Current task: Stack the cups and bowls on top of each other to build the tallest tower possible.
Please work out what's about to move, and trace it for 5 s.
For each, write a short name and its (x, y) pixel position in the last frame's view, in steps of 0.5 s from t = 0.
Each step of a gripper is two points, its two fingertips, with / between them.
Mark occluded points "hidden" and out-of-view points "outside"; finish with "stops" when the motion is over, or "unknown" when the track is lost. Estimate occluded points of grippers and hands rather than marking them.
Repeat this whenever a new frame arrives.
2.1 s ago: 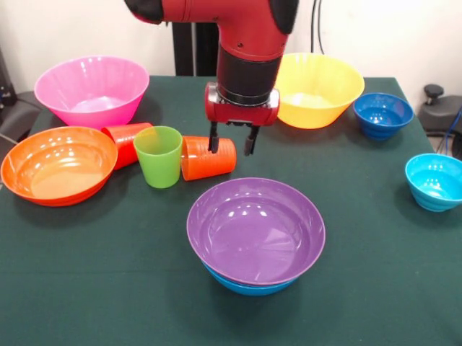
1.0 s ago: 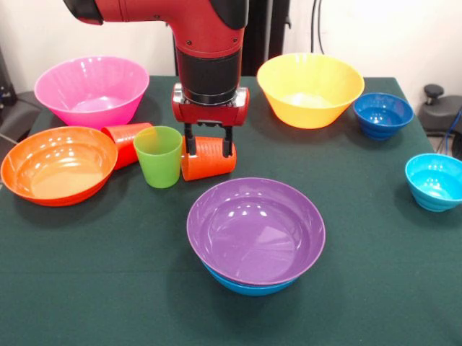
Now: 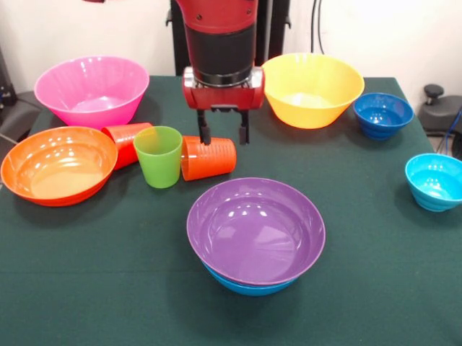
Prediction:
green cup: (159, 156) (159, 156) (159, 156) (159, 156) (159, 156) (159, 156) (158, 159) (175, 163) (201, 152) (217, 135) (242, 141)
orange cup: (207, 157) (207, 157) (207, 157) (207, 157) (207, 157) (207, 157) (207, 157) (212, 158) (222, 159) (223, 157) (219, 156)
gripper: (245, 143)/(217, 143) (226, 132)/(198, 132) (200, 135)/(172, 134) (192, 141)/(165, 140) (196, 148)/(169, 148) (194, 151)/(168, 152) (187, 151)/(186, 151) (192, 150)/(192, 150) (227, 127)/(227, 127) (240, 109)/(240, 109) (262, 112)/(262, 112)

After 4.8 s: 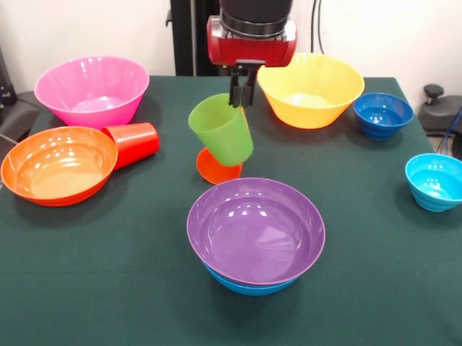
green cup: (222, 129) (262, 153) (297, 179) (304, 205) (283, 217) (270, 222) (262, 223) (258, 223) (251, 221) (249, 218) (245, 216)
gripper: (243, 106)/(243, 106) (272, 116)/(272, 116) (323, 141)/(323, 141) (344, 174)/(344, 174) (323, 196)/(323, 196) (308, 202)/(308, 202) (294, 203)/(294, 203) (285, 201)/(285, 201) (282, 201)/(282, 201) (281, 199)/(281, 199) (280, 197)/(280, 197)

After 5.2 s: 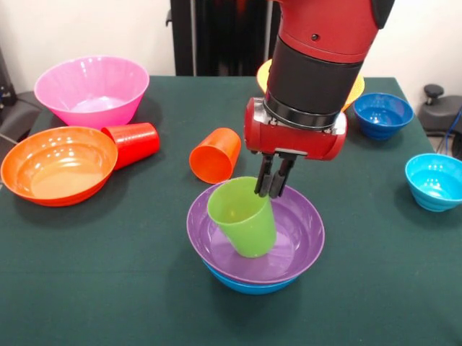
green cup: (243, 216) (234, 216) (246, 218) (251, 220) stops
gripper: (275, 196)/(275, 196) (270, 196)/(250, 192) (283, 189)/(250, 184) (294, 185)/(260, 180) (296, 155)/(262, 151) (279, 114)/(246, 110) (274, 114)/(242, 110) (266, 112)/(234, 108) (270, 111)/(238, 108) (336, 105)/(305, 103) (421, 103)/(392, 102)

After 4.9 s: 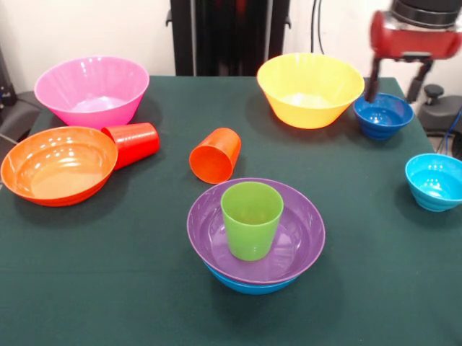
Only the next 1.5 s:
gripper: (397, 100)/(367, 99) (433, 117)/(405, 116) (419, 121)/(392, 119) (408, 113)/(382, 110)

